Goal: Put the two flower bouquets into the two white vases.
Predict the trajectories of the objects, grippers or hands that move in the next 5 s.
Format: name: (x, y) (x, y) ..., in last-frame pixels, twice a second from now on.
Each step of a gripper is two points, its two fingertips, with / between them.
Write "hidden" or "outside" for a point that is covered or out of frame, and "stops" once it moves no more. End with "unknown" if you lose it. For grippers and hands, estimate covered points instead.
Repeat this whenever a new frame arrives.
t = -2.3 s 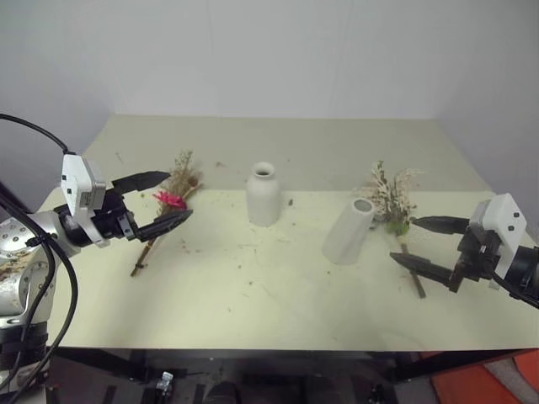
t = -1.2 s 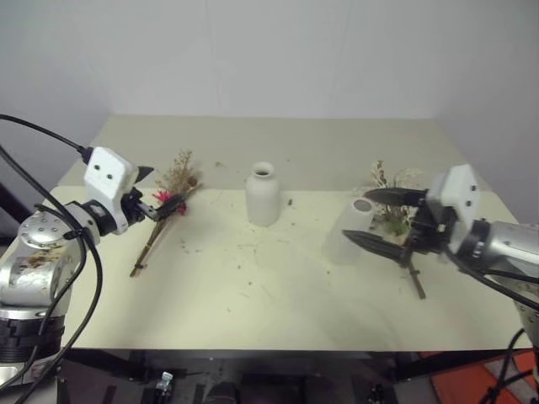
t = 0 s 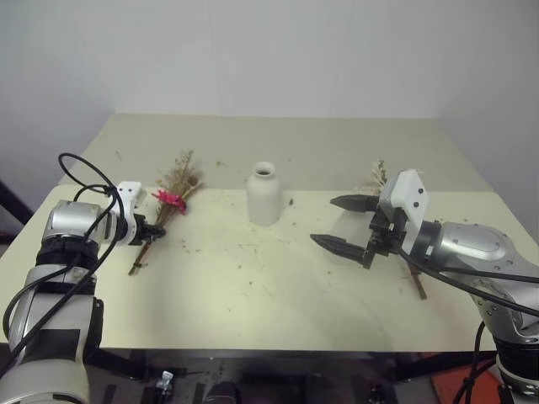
dried bouquet with magenta flowers: (170, 203) (158, 187) (135, 29) (173, 53) (203, 63) (234, 73) (261, 82) (271, 92) (280, 105) (284, 113) (283, 113)
left gripper: (160, 227)/(166, 232) (156, 217)/(160, 221) (158, 68)/(165, 68) (205, 88)/(211, 85) (226, 104)/(232, 102) (248, 120)/(254, 119) (267, 134)/(274, 134) (250, 138)/(261, 144) (220, 141)/(236, 156) (224, 163)/(240, 189) (271, 197)/(280, 232)
right gripper: (329, 201)/(310, 236) (330, 201)/(310, 236) (335, 198)/(313, 231) (349, 202)/(323, 234) (351, 203)/(323, 234) (352, 203)/(323, 233) (352, 204)/(322, 233) (357, 204)/(326, 232) (366, 203)/(334, 230) (404, 205)/(371, 227) (433, 207)/(405, 232)

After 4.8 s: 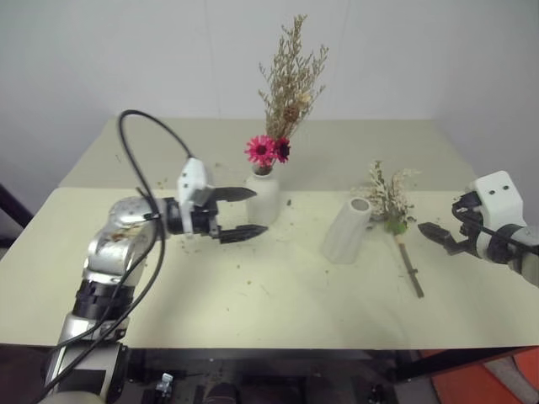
bouquet with pale pink roses and white sprigs: (397, 219) (397, 219) (435, 157) (482, 80) (478, 56) (451, 63) (434, 76) (422, 93) (414, 113) (398, 132) (380, 153)
left gripper: (257, 194)/(269, 228) (292, 201)/(298, 237) (292, 201)/(297, 237) (289, 200)/(296, 236) (286, 199)/(294, 235) (285, 199)/(294, 234) (285, 198)/(294, 233) (285, 197)/(294, 231) (285, 196)/(294, 230) (285, 195)/(294, 230) (280, 194)/(290, 228)
right gripper: (453, 209)/(418, 226) (403, 205)/(385, 241) (429, 158)/(412, 179) (464, 95)/(451, 99) (444, 88)/(435, 86) (407, 118)/(398, 115) (391, 135)/(382, 133) (380, 152)/(367, 150) (385, 169)/(356, 165) (384, 180)/(345, 186) (414, 195)/(376, 212)

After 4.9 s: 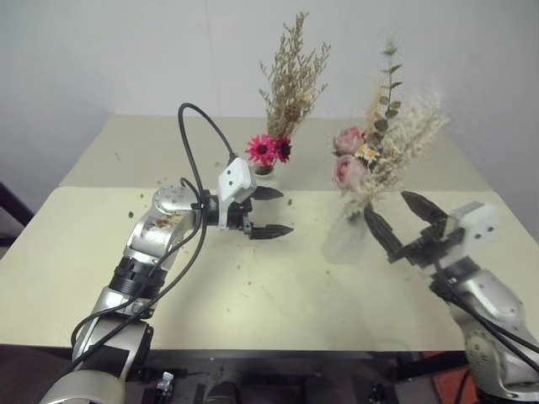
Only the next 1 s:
left gripper: (285, 194)/(294, 229) (240, 181)/(256, 211) (190, 165)/(213, 190)
right gripper: (402, 192)/(365, 207) (436, 204)/(401, 226) (463, 215)/(432, 244)

